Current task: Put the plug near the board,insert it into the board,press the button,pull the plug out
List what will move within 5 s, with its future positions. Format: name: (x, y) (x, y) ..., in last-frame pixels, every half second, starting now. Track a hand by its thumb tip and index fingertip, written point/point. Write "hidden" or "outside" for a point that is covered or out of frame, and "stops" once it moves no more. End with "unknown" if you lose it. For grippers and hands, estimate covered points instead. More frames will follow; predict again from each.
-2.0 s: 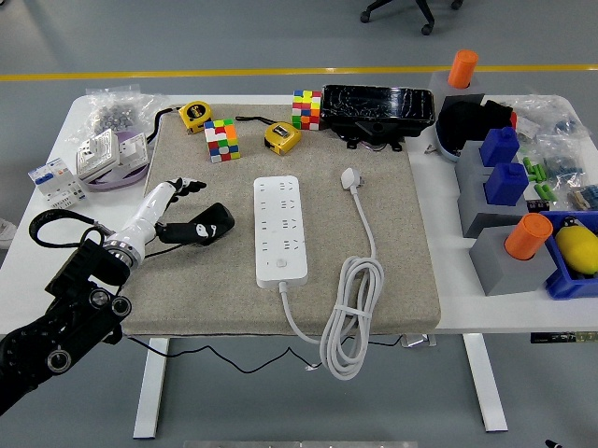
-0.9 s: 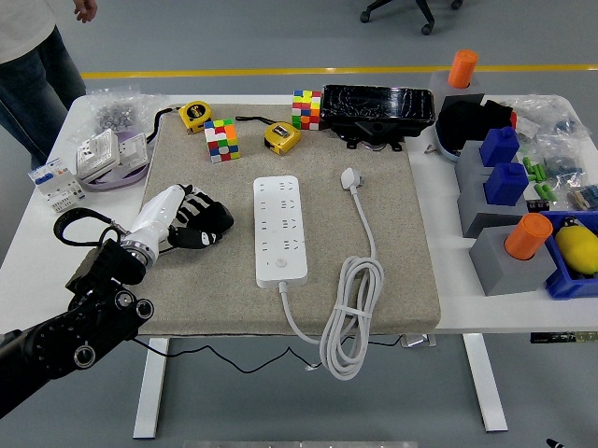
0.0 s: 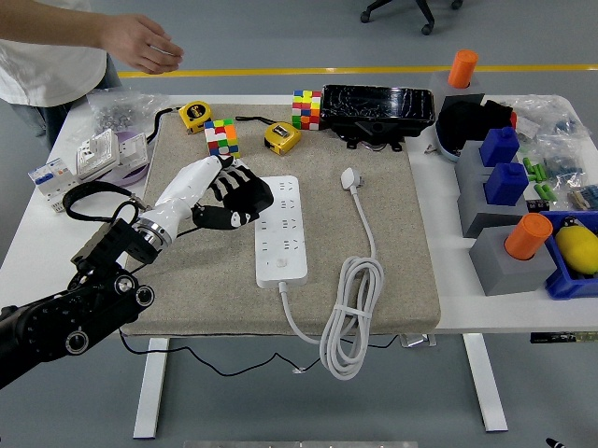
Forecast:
black power adapter plug: (249, 199) (250, 212) (249, 217) (246, 220) stops
left robot hand: (258, 216)/(246, 172) (257, 230)/(253, 183) (255, 234)/(251, 189) (253, 235)/(249, 191) (252, 238)/(249, 193) (251, 240)/(251, 192) (248, 242)/(256, 187) (252, 228)/(252, 169) (251, 238)/(243, 201) (255, 239)/(246, 212) (266, 240)/(256, 209)
human hand on the left: (170, 38)/(183, 51) (250, 137)/(267, 162) (262, 149)/(284, 174) (261, 149)/(280, 181) stops

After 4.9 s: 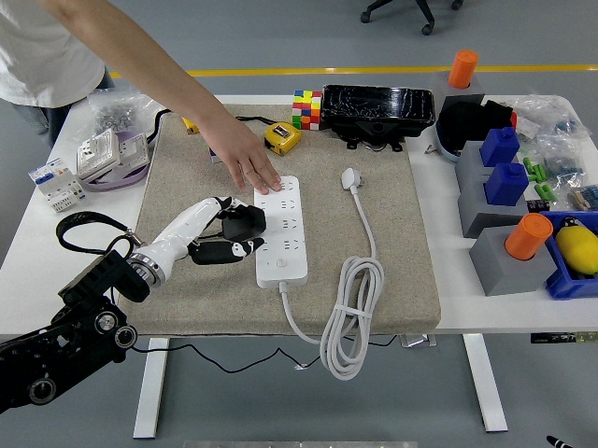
left robot hand: (263, 241)/(253, 209) (274, 238)/(267, 206) (290, 238)/(284, 209) (299, 237)/(292, 209) (273, 188)/(266, 167) (224, 165)/(218, 154) (243, 193)/(236, 181) (252, 286)/(263, 245) (262, 292)/(276, 256) (266, 294)/(281, 259) (268, 297)/(283, 261)

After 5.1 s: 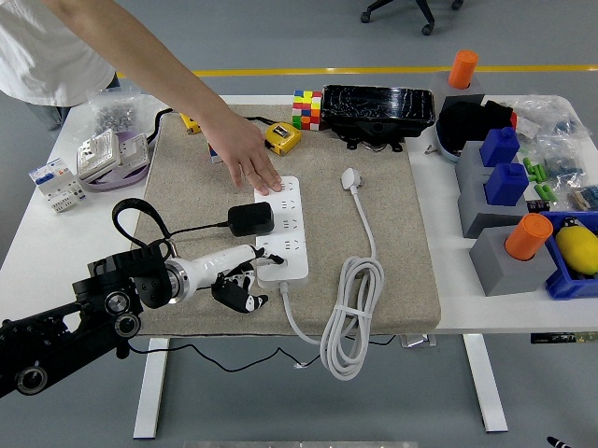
left robot hand: (268, 298)/(283, 261) (278, 272)/(290, 244) (280, 255)/(284, 231) (278, 254)/(282, 232) (276, 275)/(284, 257) (275, 285)/(286, 257) (272, 292)/(285, 261) (282, 262)/(292, 236) (284, 225)/(286, 197) (278, 224)/(275, 181) (272, 233)/(263, 192)

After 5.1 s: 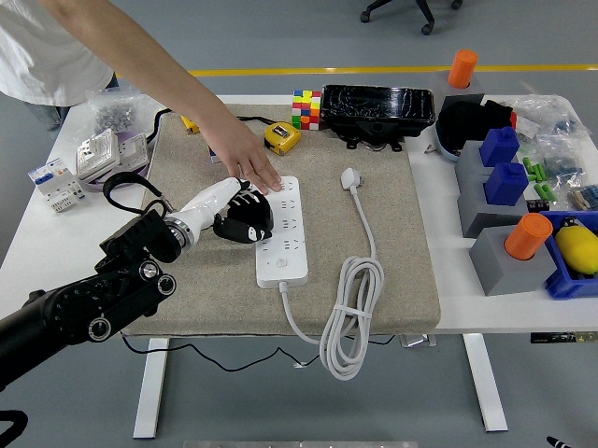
black power adapter plug: (250, 218) (251, 217) (226, 206) (212, 216) (206, 222) stops
left robot hand: (271, 234)/(261, 194) (270, 231)/(261, 194) (244, 217)/(233, 180) (231, 225)/(218, 189) (224, 228)/(216, 186) (185, 167)/(166, 139) (130, 135)/(116, 122) (121, 132)/(109, 120) (126, 135)/(115, 122) stops
right robot hand: (552, 446)/(547, 438) (551, 446)/(546, 439) (551, 446)/(546, 439) (551, 446)/(546, 437) (553, 446)/(547, 440) (551, 446)/(545, 436) (550, 446)/(543, 432) (550, 446)/(542, 426) stops
human hand on the left: (261, 149)/(280, 181) (262, 149)/(281, 181) (262, 149)/(281, 181) (170, 52)/(181, 71) outside outside outside outside outside outside outside

